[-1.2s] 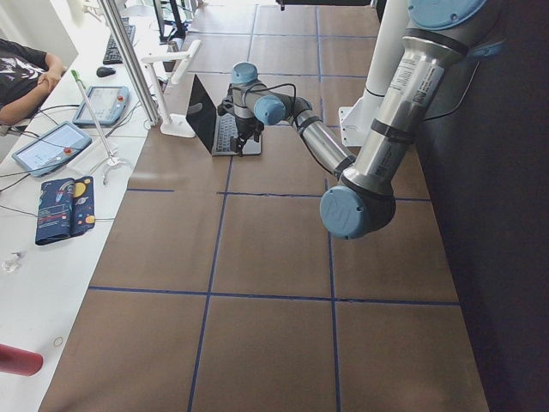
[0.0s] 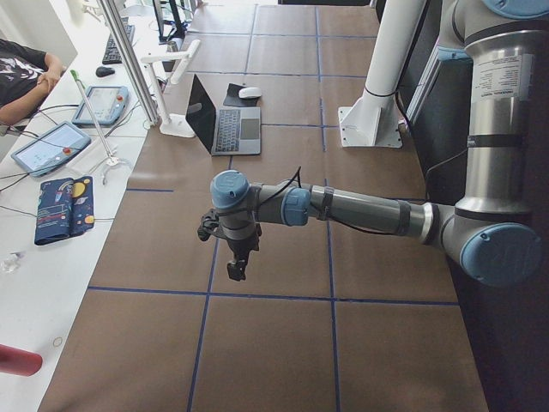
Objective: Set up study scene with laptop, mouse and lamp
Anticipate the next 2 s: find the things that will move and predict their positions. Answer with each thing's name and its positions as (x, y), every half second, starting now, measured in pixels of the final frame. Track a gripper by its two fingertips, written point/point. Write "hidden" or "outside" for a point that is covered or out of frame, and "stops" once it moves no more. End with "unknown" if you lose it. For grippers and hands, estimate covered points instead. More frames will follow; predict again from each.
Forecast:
robot's left gripper: (243, 277)/(256, 250) (272, 308)/(280, 279) stops

